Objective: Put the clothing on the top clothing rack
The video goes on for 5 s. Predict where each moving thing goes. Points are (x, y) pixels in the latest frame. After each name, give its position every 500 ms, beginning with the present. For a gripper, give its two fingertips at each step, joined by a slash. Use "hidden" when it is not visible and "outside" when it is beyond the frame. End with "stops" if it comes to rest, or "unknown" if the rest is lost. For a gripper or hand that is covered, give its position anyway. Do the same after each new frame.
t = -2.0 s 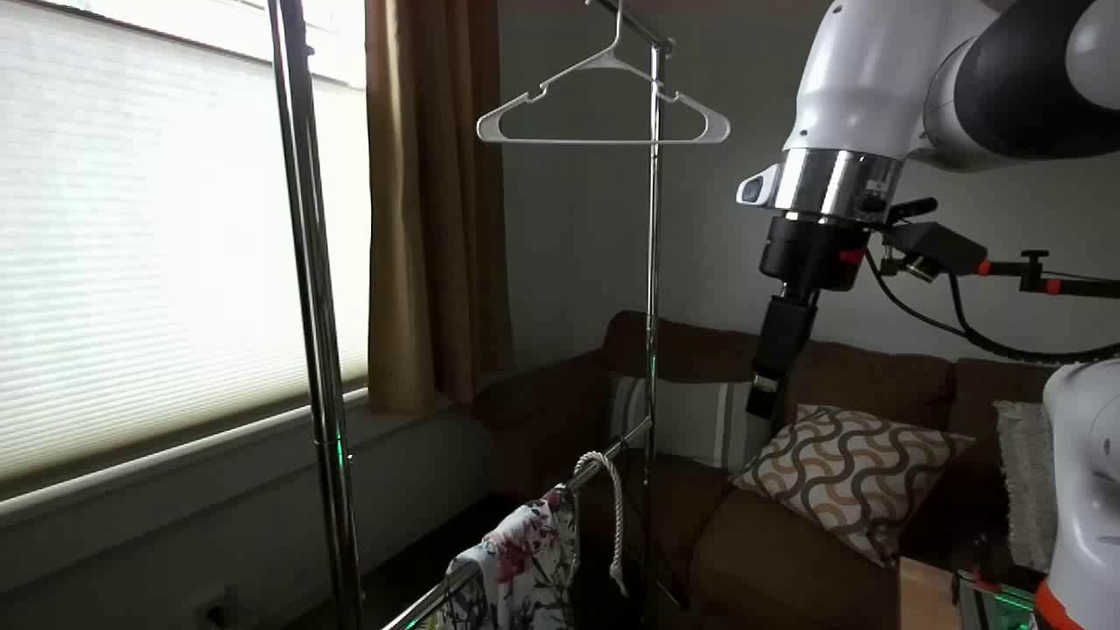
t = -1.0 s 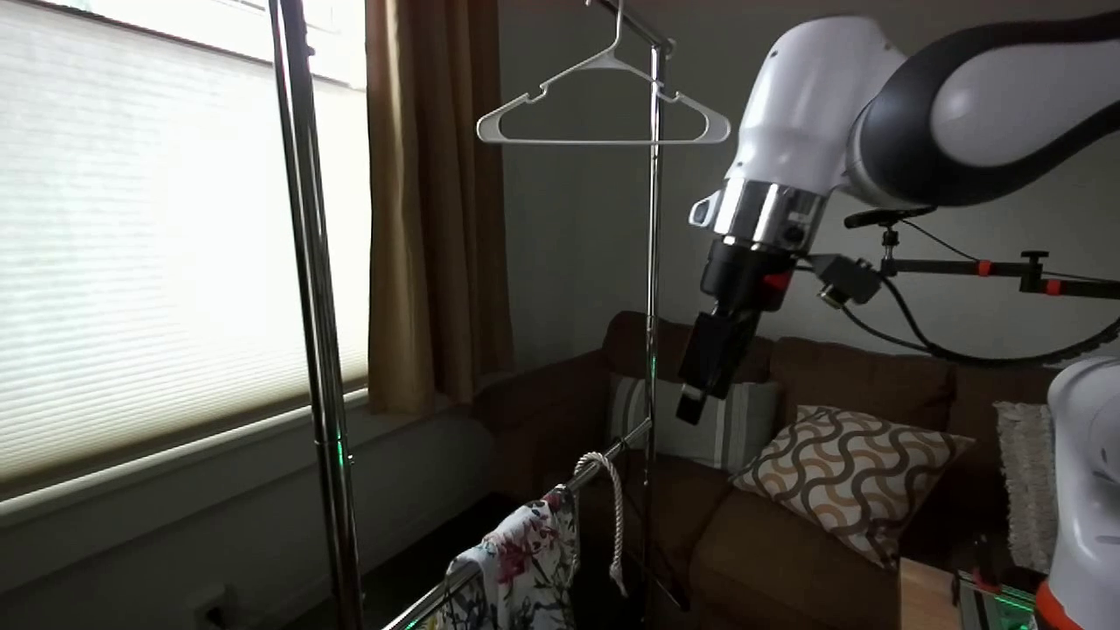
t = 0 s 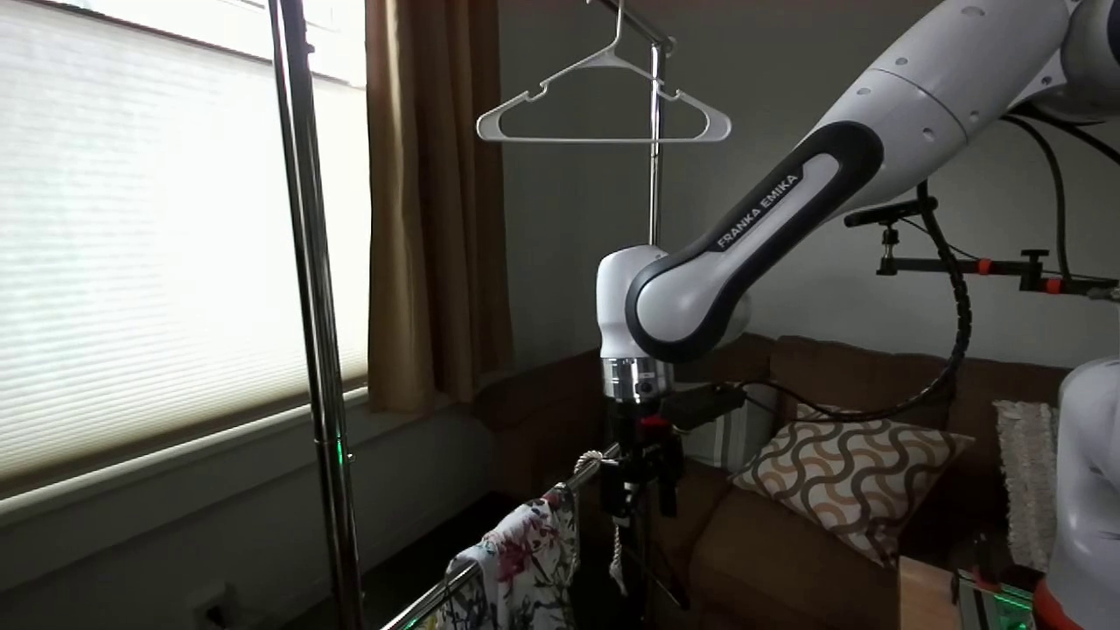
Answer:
white floral garment: (507, 581) (507, 581) (507, 581) (507, 581) (507, 581) (507, 581) (507, 581) (507, 581) (513, 582) (525, 583) (531, 577)
gripper: (668, 516)/(632, 544) (661, 562)/(631, 592) outside outside outside outside outside outside outside outside (577, 628)/(576, 628)

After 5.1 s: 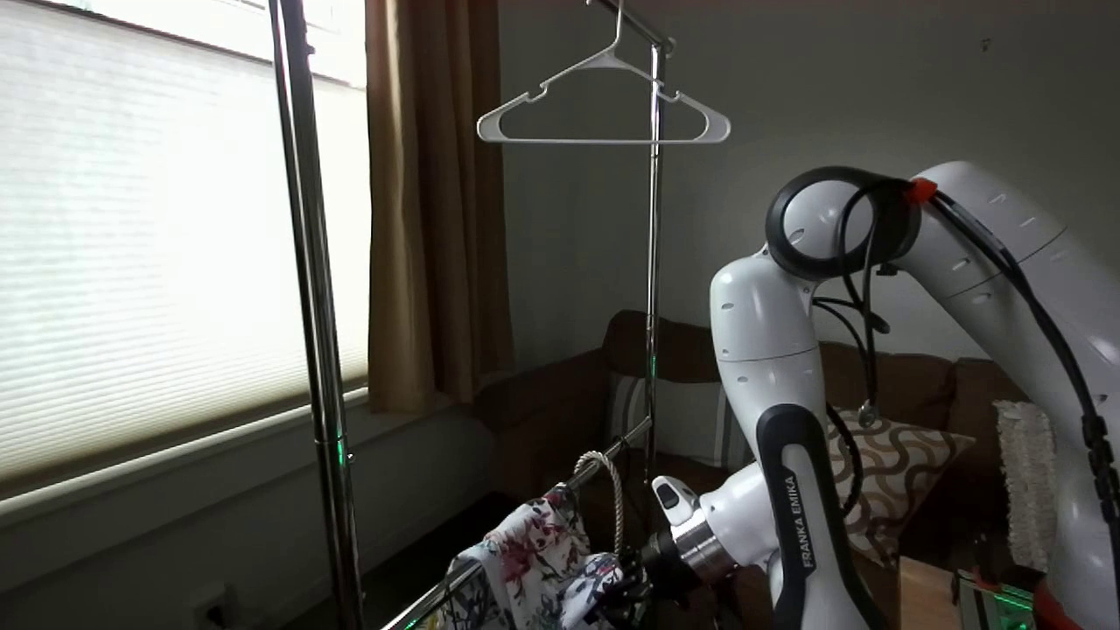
white floral garment: (532, 576) (531, 523) (530, 471) (532, 423) (542, 402) (494, 432) (536, 376) (533, 410) (536, 479) (576, 502) (589, 481)
gripper: (582, 618)/(582, 619) (559, 574)/(558, 576) (515, 469)/(515, 470) (549, 318)/(548, 318) (530, 313)/(529, 314) (509, 283)/(508, 284) (544, 235)/(543, 236) (506, 283)/(506, 284) (552, 347)/(552, 348) (640, 377)/(641, 378) (650, 370)/(652, 371)

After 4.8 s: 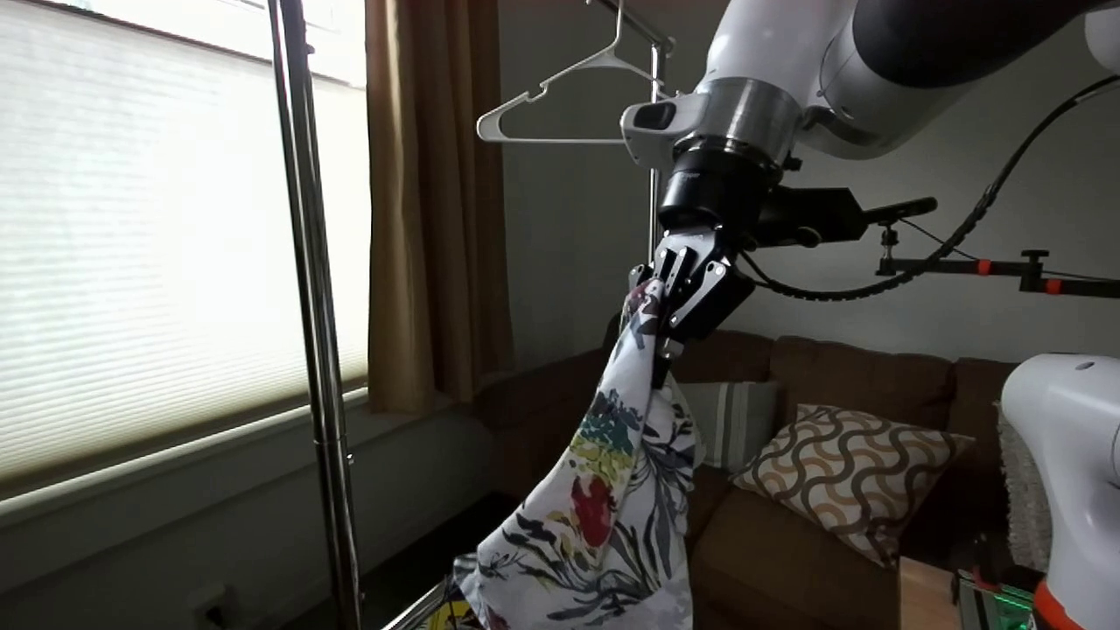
white floral garment: (600, 516) (571, 427) (525, 350) (352, 347) (146, 324) (123, 258) (99, 193) (109, 127) (138, 83) (99, 71) (245, 61)
gripper: (643, 382)/(644, 383) (677, 280)/(680, 280) (522, 51)/(525, 51) outside outside outside outside outside outside outside outside

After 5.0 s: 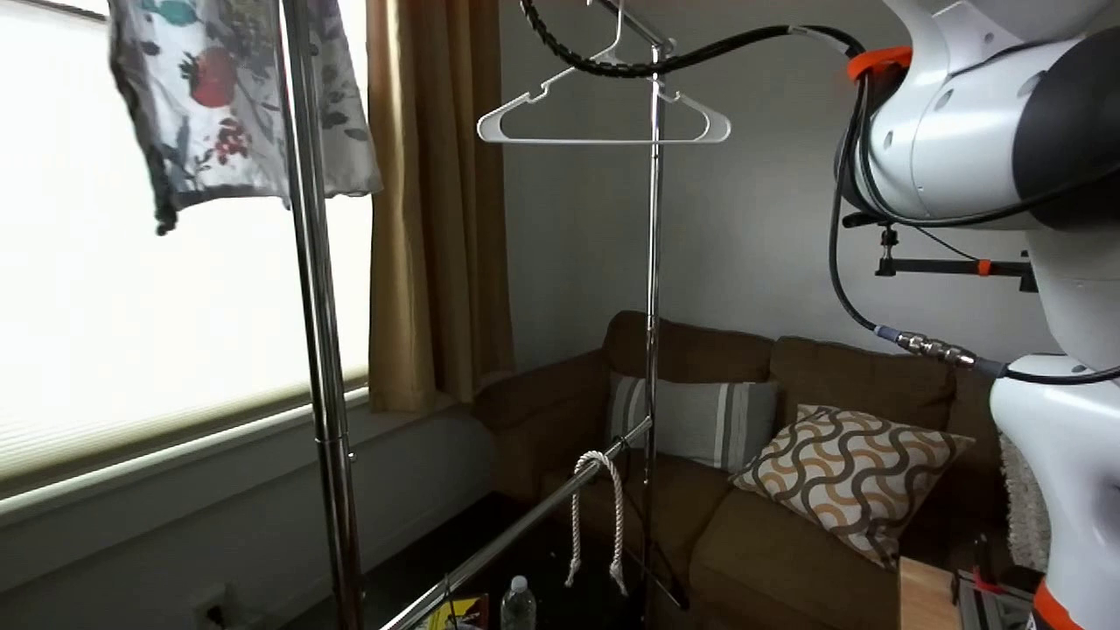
white floral garment: (245, 61) (199, 45) (321, 49) (350, 47) (333, 47) (379, 57) (421, 66) (428, 60) (435, 54) (444, 47) (460, 37)

